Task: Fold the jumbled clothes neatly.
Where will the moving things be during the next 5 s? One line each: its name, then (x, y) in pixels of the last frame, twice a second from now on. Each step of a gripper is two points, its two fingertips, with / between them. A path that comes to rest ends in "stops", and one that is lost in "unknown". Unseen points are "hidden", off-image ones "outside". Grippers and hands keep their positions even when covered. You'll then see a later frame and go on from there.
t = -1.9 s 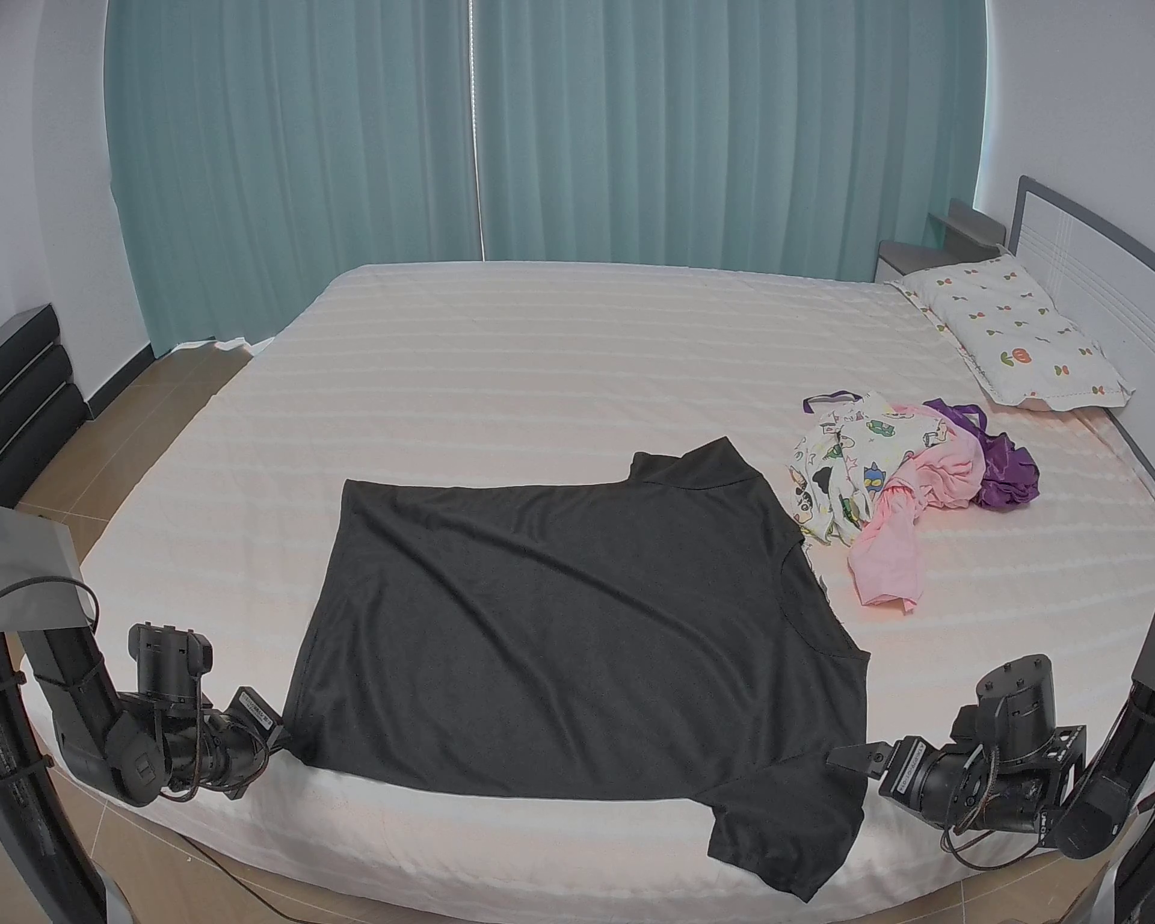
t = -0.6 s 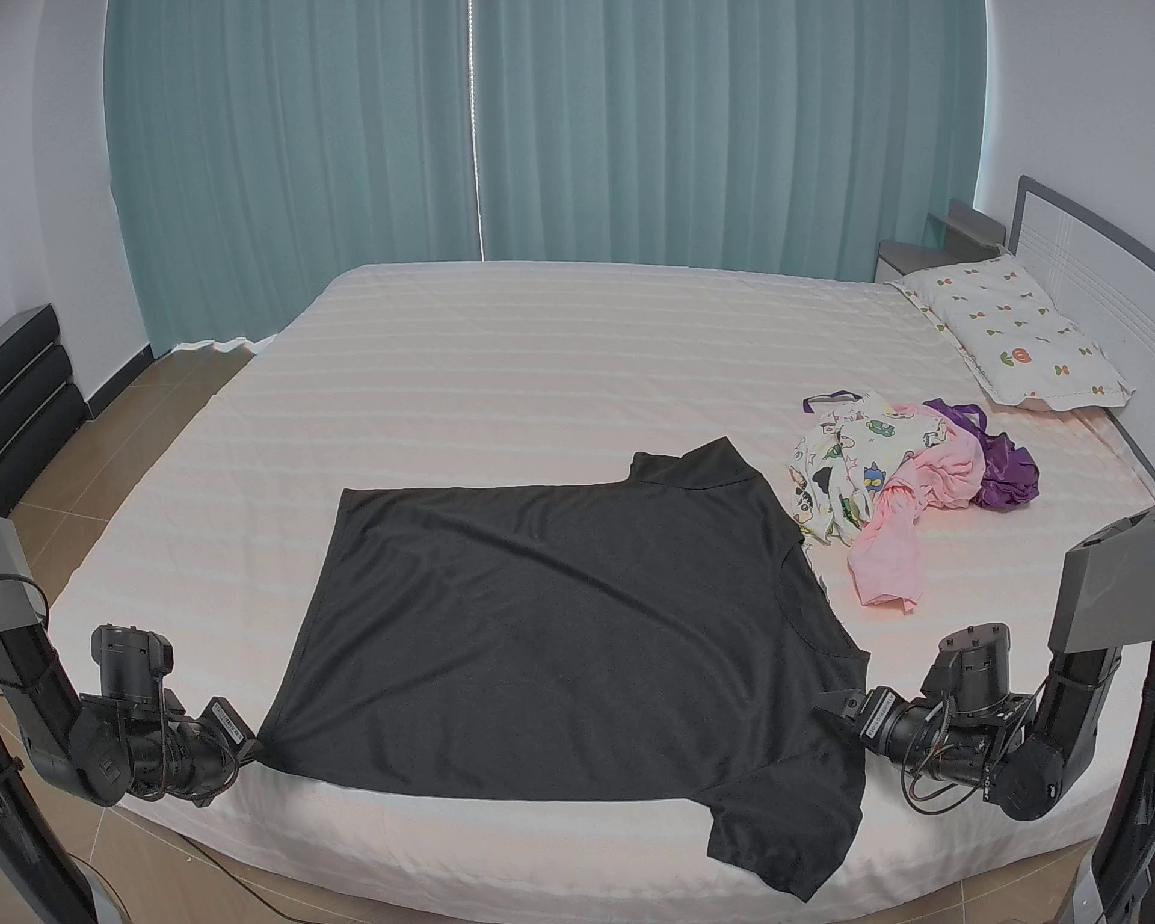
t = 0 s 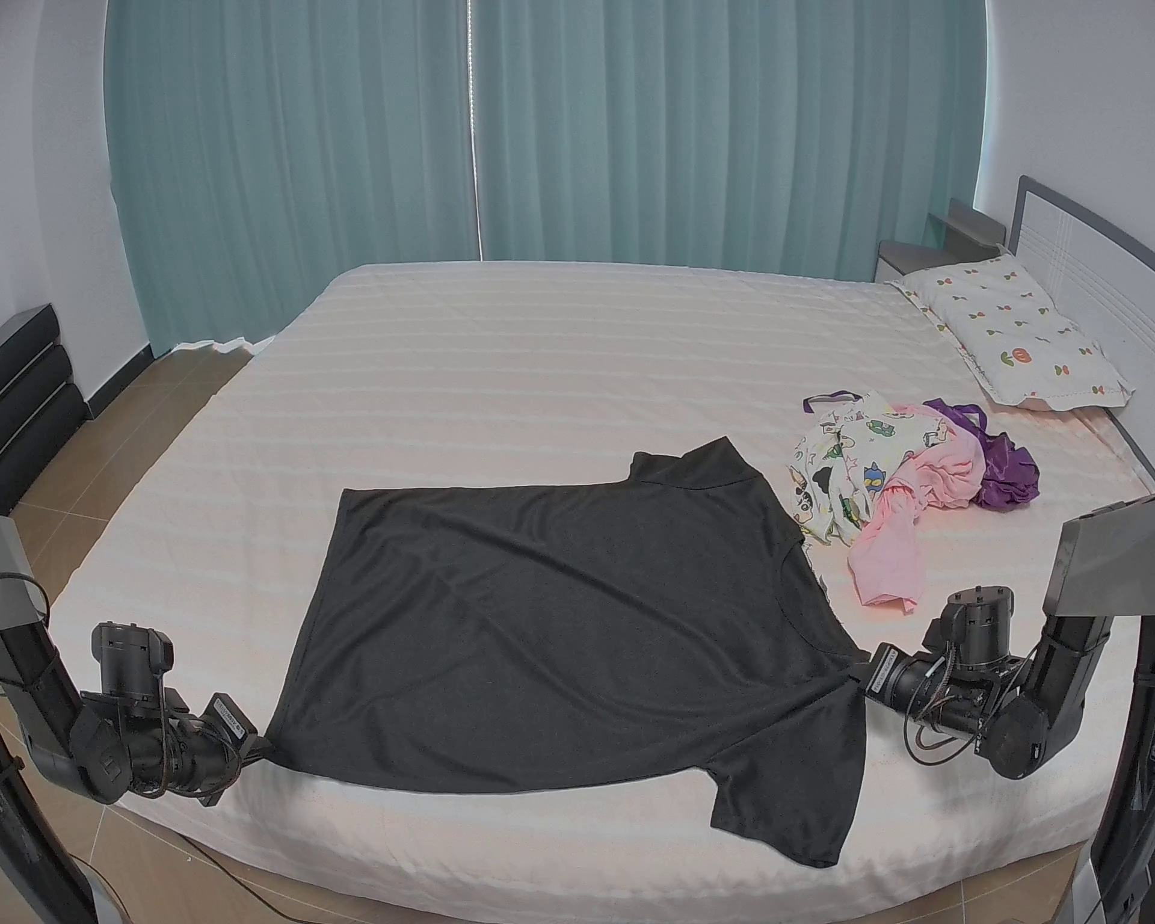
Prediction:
black T-shirt: (583, 637) (583, 637) (583, 637) (583, 637) (586, 640) (588, 642) (591, 648) (596, 664) (594, 675) (590, 689) (592, 655)
robot's left gripper: (268, 749)/(270, 745) (270, 746)/(272, 742) (271, 746)/(273, 742) (271, 744)/(273, 741) (271, 744)/(273, 741) (269, 744)/(271, 740) (258, 754)/(260, 751) (255, 776)/(258, 774) (250, 816)/(254, 815) (245, 824)/(249, 822) (237, 732)/(240, 729)
robot's right gripper: (856, 666)/(859, 668) (842, 639)/(893, 674) (825, 738)/(876, 773) (806, 764)/(861, 794) (832, 788)/(839, 791) (864, 821)/(868, 822) (879, 845)/(882, 846) (892, 862)/(896, 863) (892, 866)/(895, 866) (895, 870)/(899, 870) (886, 734)/(889, 735)

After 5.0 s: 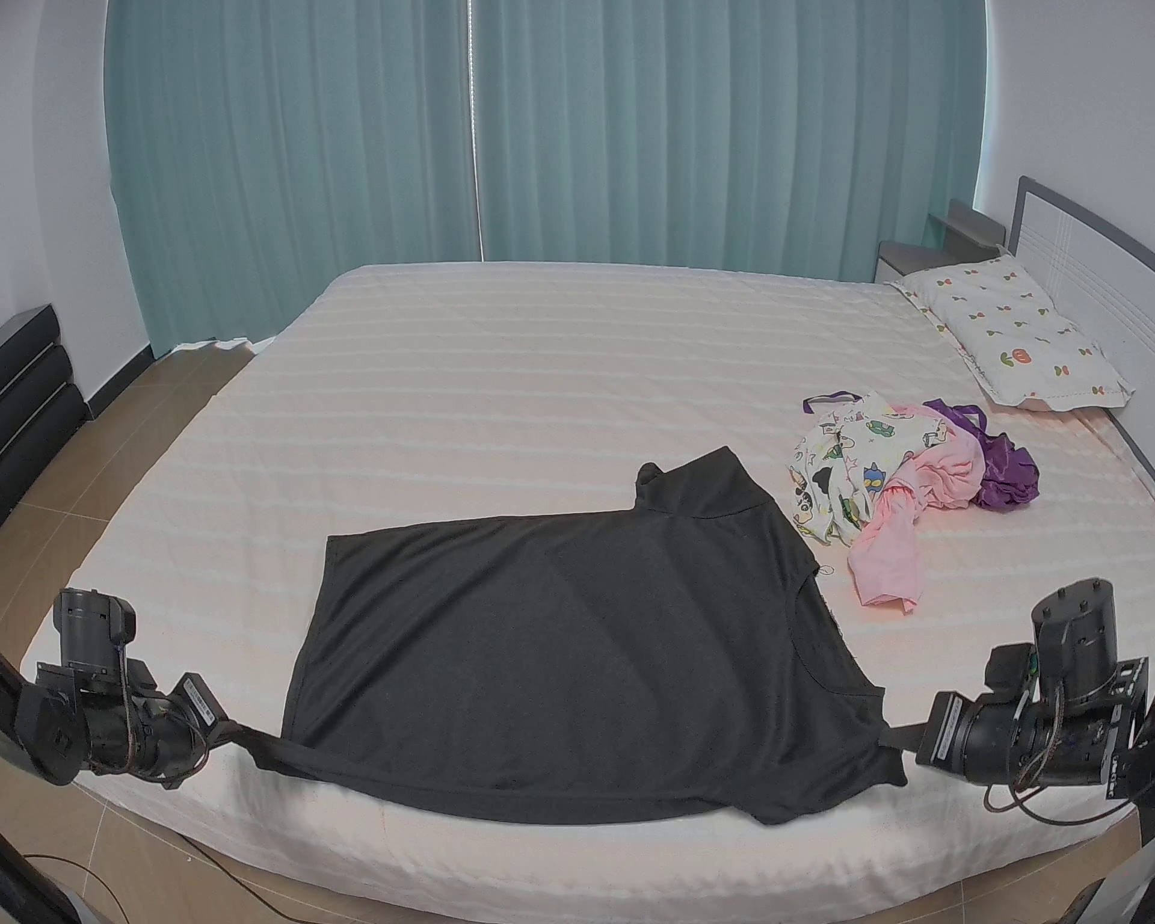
black T-shirt: (592, 655) (587, 632) (587, 630) (584, 629) (584, 625) (586, 623) stops
robot's left gripper: (237, 732)/(240, 729) (232, 688)/(234, 685) (236, 677)/(239, 673) (242, 657)/(244, 653) (259, 641)/(261, 637) (280, 630)/(282, 626) (298, 627)/(300, 623) (285, 661)/(320, 595) (258, 651)/(279, 572) stops
robot's right gripper: (886, 734)/(889, 735) (898, 627)/(901, 629) (909, 625)/(911, 627) (912, 627)/(914, 629) (872, 596)/(875, 598) (857, 591)/(860, 594) (833, 591)/(836, 595) (816, 559)/(857, 617) (815, 577)/(852, 648) (780, 596)/(819, 662) (792, 616)/(806, 640)

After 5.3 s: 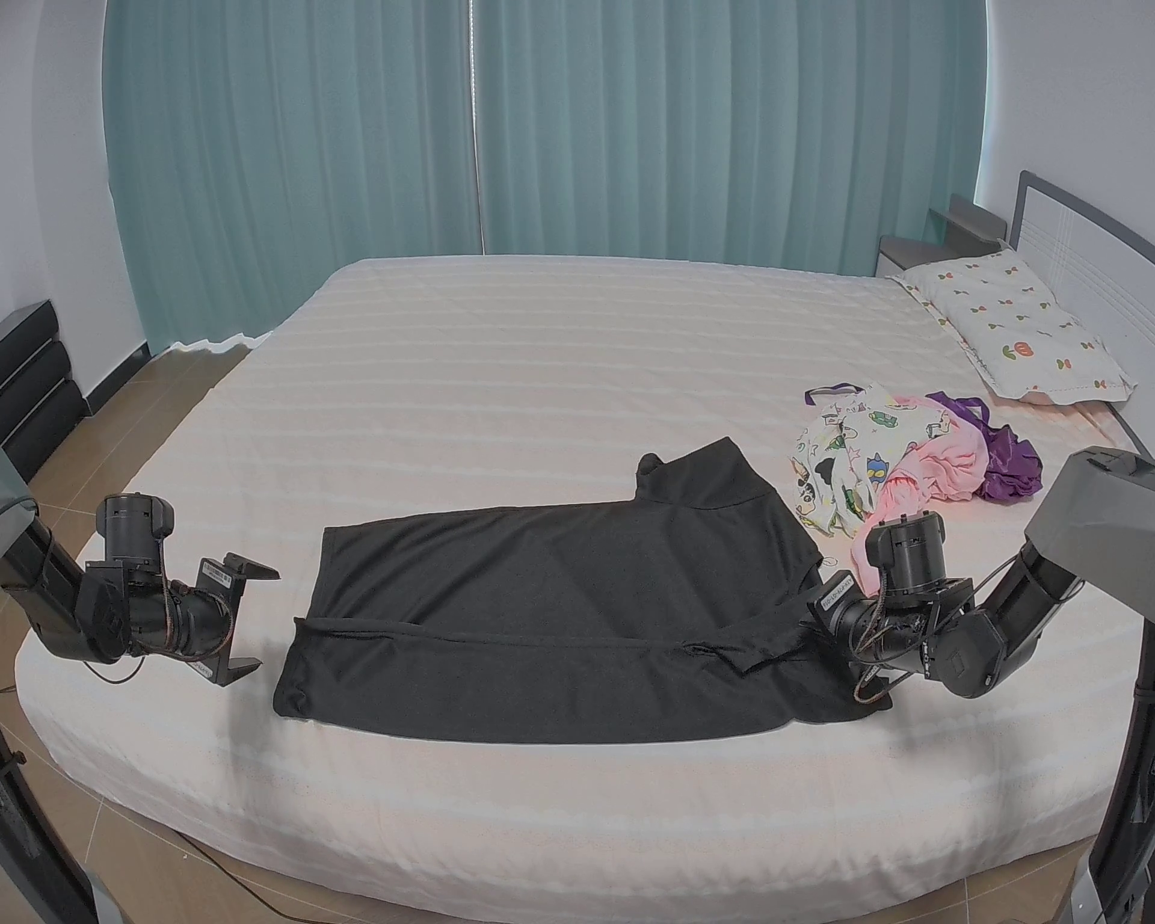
robot's left gripper: (259, 660)/(277, 577) (261, 661)/(280, 578) (262, 661)/(281, 578) (260, 658)/(279, 574) (260, 656)/(278, 572) (260, 656)/(278, 572) (259, 655)/(278, 571) (270, 654)/(309, 582) (303, 647)/(361, 591) (326, 627)/(334, 620) (316, 623)/(320, 620)
robot's right gripper: (806, 617)/(809, 620) (818, 619)/(821, 623) (820, 666)/(823, 671) (808, 635)/(859, 697) (801, 582)/(851, 642) (833, 615)/(836, 618) (856, 617)/(859, 621) (833, 584)/(879, 645) (834, 592)/(883, 648) (826, 601)/(882, 645) (788, 605)/(848, 628)

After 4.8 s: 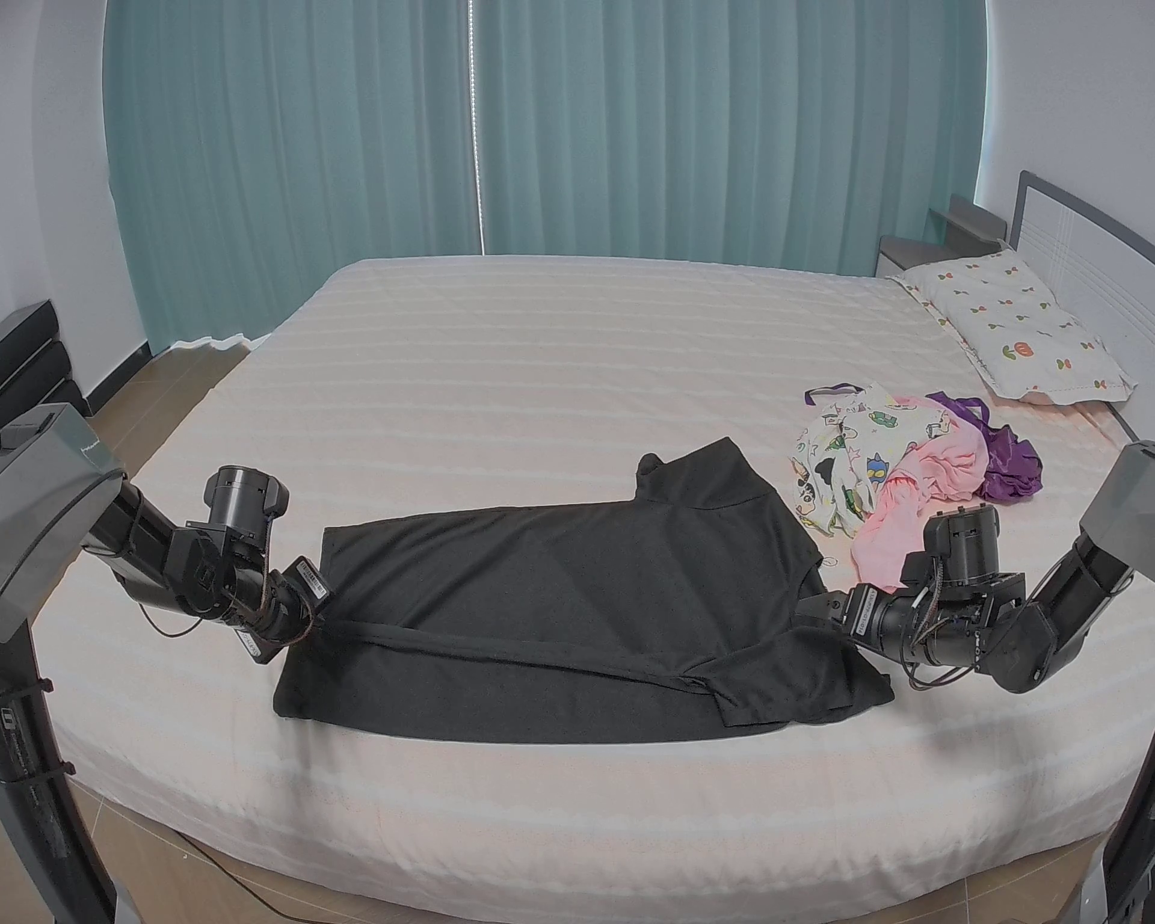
robot's left gripper: (318, 624)/(322, 621) (316, 622)/(319, 618) (314, 621)/(317, 618) (316, 620)/(319, 617) (296, 648)/(346, 591) (265, 638)/(309, 565) (252, 661)/(288, 573) (249, 654)/(284, 565) stops
robot's right gripper: (803, 603)/(863, 632) (789, 617)/(837, 630) (824, 594)/(827, 595) (824, 583)/(827, 584) (799, 572)/(852, 601) (846, 568)/(900, 606) (871, 570)/(926, 615) (875, 563)/(930, 609) (887, 542)/(942, 591) (897, 505)/(948, 557) (905, 477)/(953, 532)

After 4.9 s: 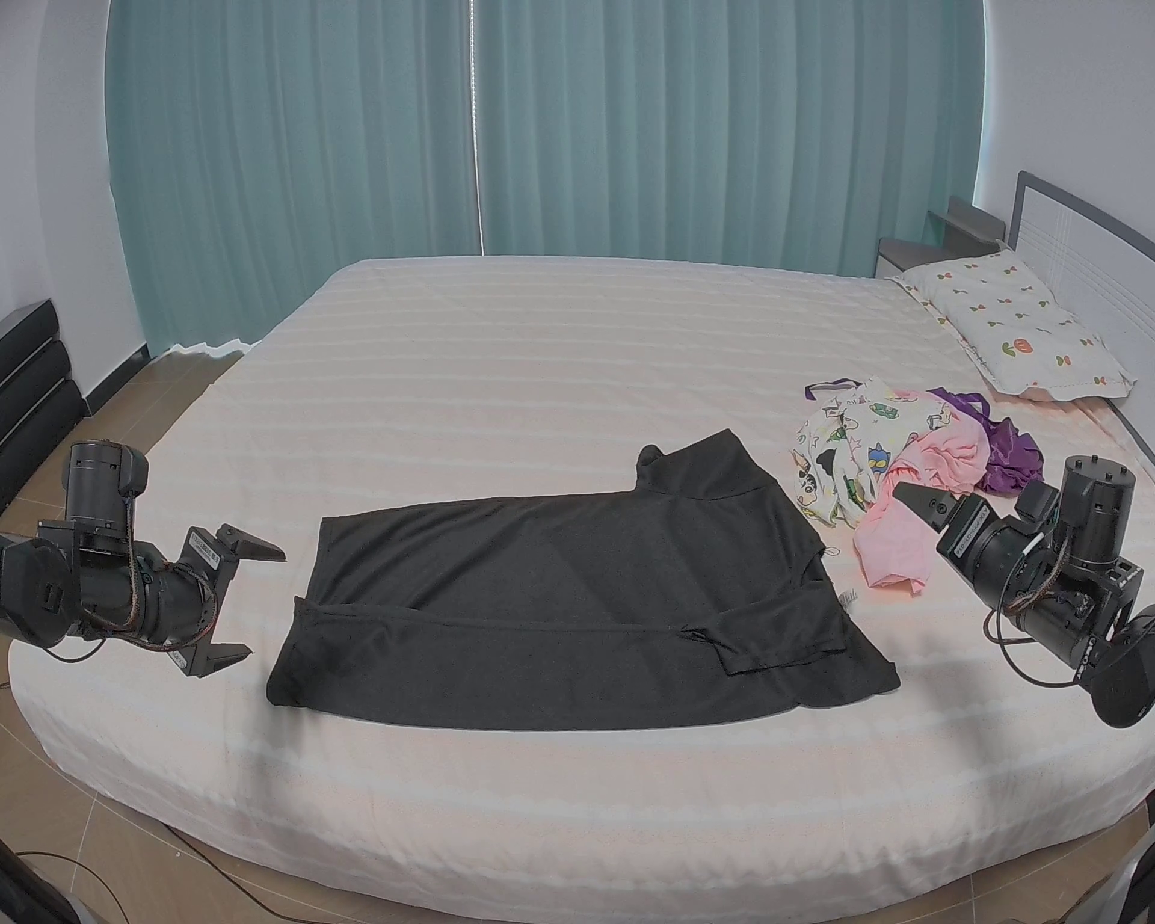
black T-shirt: (588, 605) (621, 606) (626, 608) (628, 616) (628, 640) (629, 666) stops
robot's left gripper: (249, 648)/(282, 557) (251, 646)/(283, 555) (253, 648)/(286, 557) (263, 637)/(298, 546) (284, 633)/(323, 545) (291, 637)/(330, 551) (296, 608)/(335, 525) (314, 588)/(357, 522) (320, 589)/(362, 522) (328, 565)/(369, 500) (334, 574)/(379, 516)
robot's right gripper: (902, 486)/(951, 540) (908, 468)/(954, 524) (898, 484)/(946, 537) (876, 518)/(928, 566) (867, 521)/(920, 568) (861, 530)/(914, 576) (848, 534)/(901, 577) (835, 540)/(888, 578) (831, 543)/(884, 582) (825, 535)/(879, 574) (805, 503)/(860, 537)

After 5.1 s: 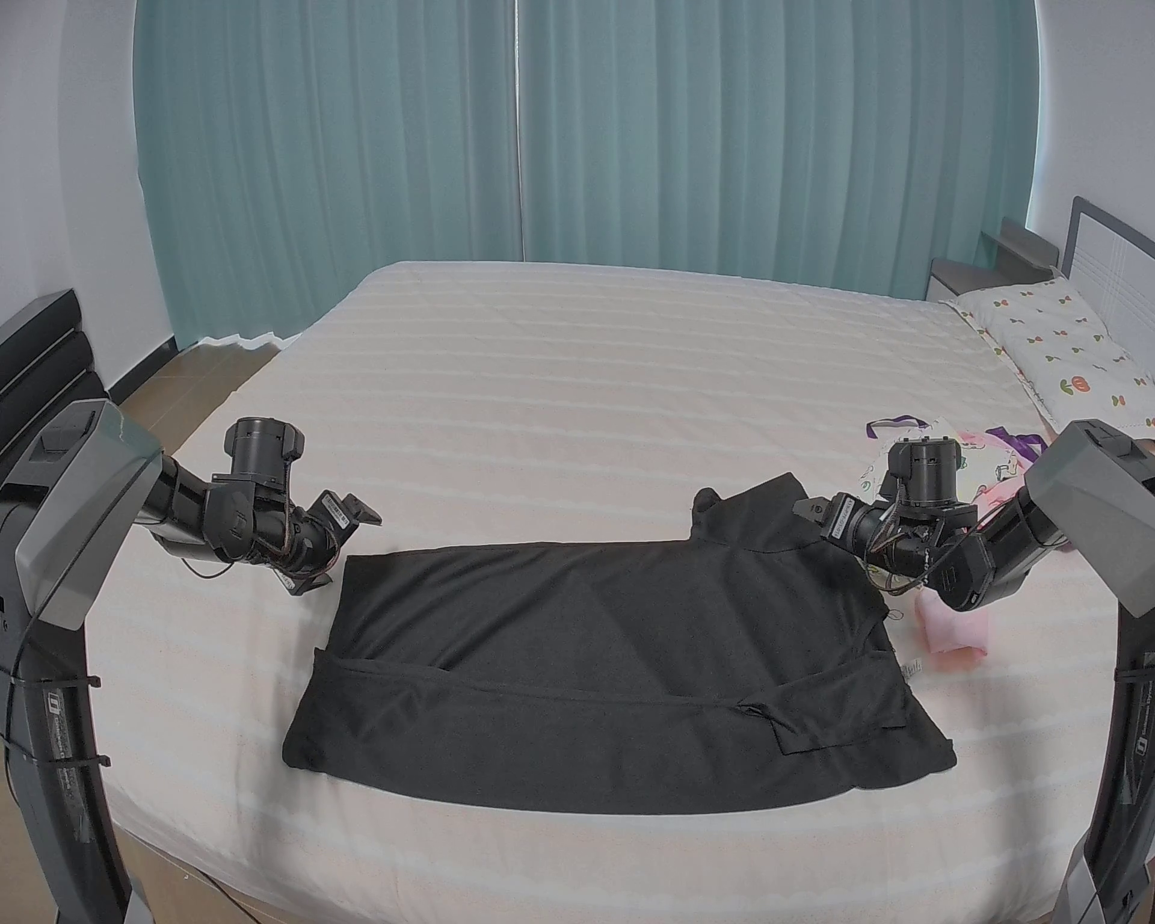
black T-shirt: (630, 671) (630, 671) (629, 671) (628, 670) (624, 658) (620, 655) (618, 668) (619, 690) stops
robot's left gripper: (332, 576)/(380, 521) (365, 553)/(368, 550) (353, 549)/(356, 546) (347, 548)/(350, 545) (328, 537)/(331, 533) (314, 532)/(317, 529) (305, 554)/(307, 551) (292, 618)/(295, 614) (294, 664)/(307, 649) (270, 673)/(312, 599) (275, 647)/(304, 564)
robot's right gripper: (803, 503)/(860, 534) (803, 495)/(858, 524) (788, 490)/(840, 518) (811, 511)/(813, 512) (833, 466)/(836, 468) (845, 469)/(848, 471) (860, 510)/(863, 512) (889, 580)/(891, 581) (872, 619)/(903, 633) (861, 565)/(911, 591) (810, 564)/(865, 588)

